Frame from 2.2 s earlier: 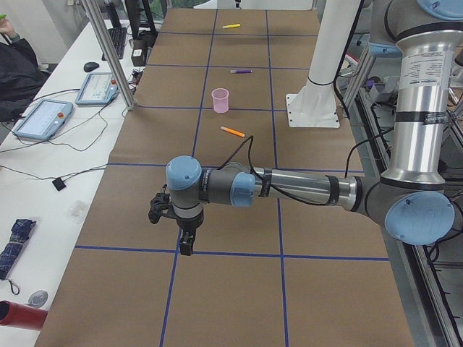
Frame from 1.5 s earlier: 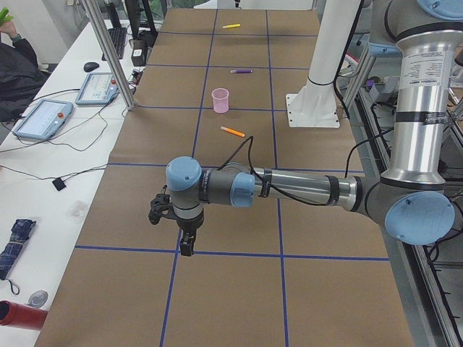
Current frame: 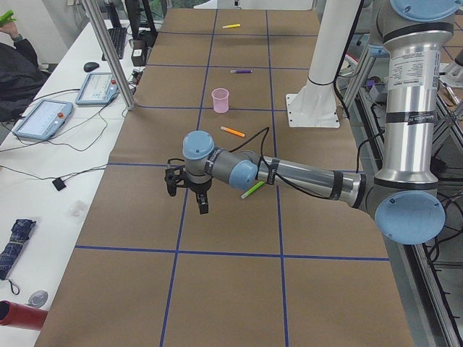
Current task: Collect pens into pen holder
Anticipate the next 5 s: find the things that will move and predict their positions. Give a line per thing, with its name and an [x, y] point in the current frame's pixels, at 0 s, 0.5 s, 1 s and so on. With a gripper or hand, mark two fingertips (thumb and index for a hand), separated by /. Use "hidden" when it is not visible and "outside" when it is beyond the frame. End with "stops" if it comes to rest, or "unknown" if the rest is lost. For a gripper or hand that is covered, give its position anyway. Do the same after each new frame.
robot's left gripper: [209, 208]/[204, 188] [238, 190]/[228, 174] [249, 189]/[238, 174] [249, 195]/[239, 182] [249, 197]/[240, 183] [249, 196]/[241, 185] [249, 196]/[242, 187] stops

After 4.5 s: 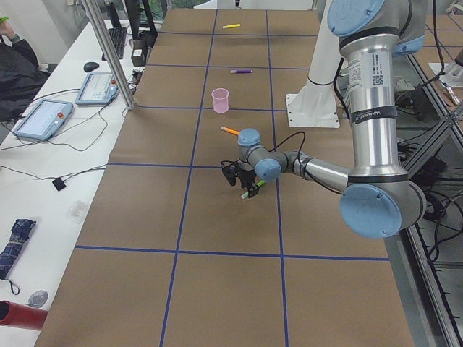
green pen: [253, 189] [253, 189] [253, 189] [252, 186] [248, 176] [243, 165] [226, 142] [209, 119] [195, 98] [194, 88] [193, 80]
human hand: [5, 21]/[1, 18] [7, 22]/[3, 18] [8, 23]/[5, 17] [10, 23]/[5, 16] stops
robot's left gripper: [250, 197]/[244, 188] [251, 198]/[245, 188] [251, 198]/[245, 190] [250, 196]/[247, 192] [250, 191]/[248, 188] [238, 170]/[237, 167] [209, 139]/[209, 136] [190, 110]/[192, 108] [188, 91]/[189, 89] [187, 80]/[189, 78] [187, 78]/[189, 76]
robot's right gripper: [238, 7]/[239, 2] [238, 7]/[239, 2] [238, 7]/[239, 2] [238, 7]/[239, 2] [237, 7]/[239, 2] [236, 7]/[237, 2] [234, 7]/[236, 2] [231, 8]/[232, 4] [230, 9]/[232, 4] [231, 12]/[231, 7] [231, 17]/[229, 11]

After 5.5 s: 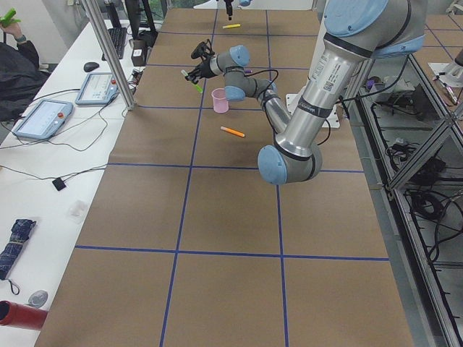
green pen: [192, 81] [192, 82] [191, 83] [191, 85] [191, 85] [191, 85] [191, 86] [192, 86] [199, 84] [210, 81] [215, 81]
yellow pen: [231, 26] [231, 26] [231, 26] [231, 26] [231, 26] [231, 26] [230, 26] [227, 25] [221, 23] [214, 21] [209, 19]
robot's left gripper: [186, 79]/[188, 77] [186, 81]/[187, 78] [186, 82]/[187, 80] [185, 83]/[187, 80] [185, 83]/[187, 80] [185, 83]/[187, 81] [185, 83]/[187, 81] [185, 84]/[187, 81] [194, 81]/[195, 79] [207, 76]/[208, 74] [209, 80]/[211, 78]
robot's right gripper: [231, 21]/[229, 15] [230, 24]/[228, 19] [230, 27]/[228, 22] [231, 29]/[228, 24] [231, 30]/[229, 26] [231, 30]/[229, 27] [230, 29]/[230, 28] [226, 29]/[226, 28] [218, 26]/[218, 25] [212, 23]/[211, 22] [208, 21]/[207, 21]

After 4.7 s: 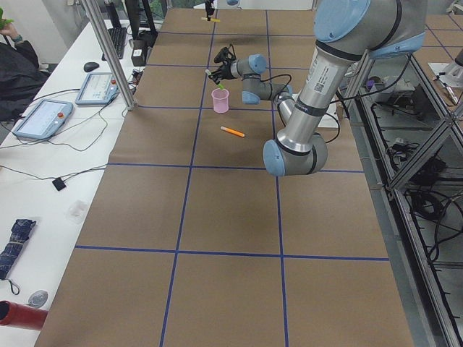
green pen: [215, 80] [214, 83] [216, 88] [218, 94] [219, 98] [219, 99] [220, 101] hidden hidden hidden hidden
yellow pen: [211, 20] [209, 19] [207, 18] [206, 17] [203, 15] [199, 10] [194, 6] [195, 15] [197, 28] [199, 41] [201, 47]
green handheld tool: [3, 20] [4, 20] [4, 21] [3, 21] [3, 22] [4, 21] [6, 21] [8, 23] [11, 26] [13, 28] [15, 30]
human hand: [8, 22]/[1, 17] [10, 24]/[3, 17] [9, 23]/[2, 18] [7, 23]/[2, 20] [7, 23]/[2, 20] [9, 24]/[4, 19] [10, 24]/[5, 18] [12, 26]/[7, 20] [14, 28]/[8, 22] [16, 29]/[9, 24] [17, 30]/[11, 25]
robot's left gripper: [209, 77]/[211, 75] [209, 81]/[210, 78] [210, 84]/[212, 82] [211, 85]/[213, 82] [209, 88]/[217, 77] [205, 88]/[214, 76] [207, 92]/[215, 79] [215, 103]/[222, 90] [221, 117]/[227, 105] [225, 125]/[231, 114] [225, 129]/[231, 119]
robot's right gripper: [210, 22]/[209, 21] [207, 21]/[206, 20] [206, 21]/[205, 20] [205, 20]/[204, 19] [201, 17]/[200, 16] [195, 11]/[193, 10] [191, 6]/[190, 5] [189, 14]/[188, 13] [192, 32]/[191, 31] [198, 44]/[196, 43] [200, 50]/[199, 49]

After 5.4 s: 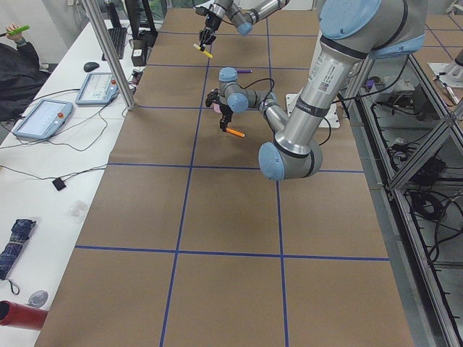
orange pen: [233, 132] [233, 132] [233, 131] [234, 131] [229, 126] [219, 116] [209, 106] [205, 106] stops
robot's left gripper: [225, 132]/[229, 123] [225, 133]/[229, 126] [226, 134]/[229, 128] [228, 133]/[229, 130] [229, 128]/[230, 126] [218, 115]/[219, 112] [204, 104]/[205, 102] [198, 106]/[200, 103] stops
robot's right gripper: [201, 51]/[200, 51] [200, 52]/[199, 51] [200, 52]/[199, 51] [200, 52]/[199, 51] [200, 51]/[198, 51] [199, 54]/[197, 53] [203, 63]/[201, 62] [212, 75]/[210, 74] [213, 82]/[211, 81] [215, 89]/[213, 88] [218, 91]/[214, 89]

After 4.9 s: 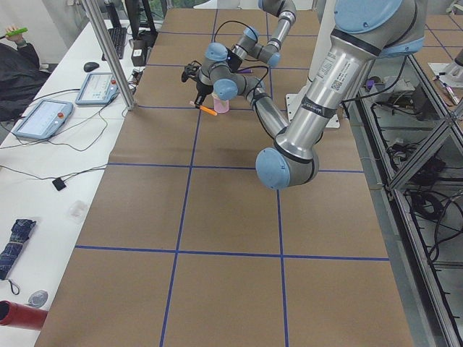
orange pen: [203, 108] [201, 102] [199, 95] [198, 89] [200, 84] [202, 80] [205, 76] stops
green handheld tool: [16, 32] [19, 31] [23, 31] [25, 32] [25, 35] [25, 37] [24, 40] [20, 37] [16, 34] [15, 32] [14, 30]
human hand: [17, 33]/[12, 27] [19, 32]/[14, 27] [20, 31]/[16, 26] [22, 32]/[17, 27] [23, 34]/[19, 28] [24, 36]/[20, 30] [24, 38]/[21, 32] [18, 37]/[13, 30] [13, 36]/[7, 29] stops
robot's left gripper: [198, 108]/[199, 106] [197, 106]/[199, 104] [193, 95]/[195, 93] [190, 84]/[192, 82] [191, 72]/[192, 69] [202, 66]/[203, 63] [201, 74]/[202, 72] stops
robot's right gripper: [217, 90]/[215, 89] [220, 90]/[212, 85] [215, 77]/[207, 69] [208, 56]/[205, 49] [213, 50]/[214, 43] [221, 56]/[222, 48] [226, 67]/[227, 60] [227, 70]/[229, 63] [232, 72]/[233, 65] [236, 73]/[236, 66] [237, 73]/[238, 68]

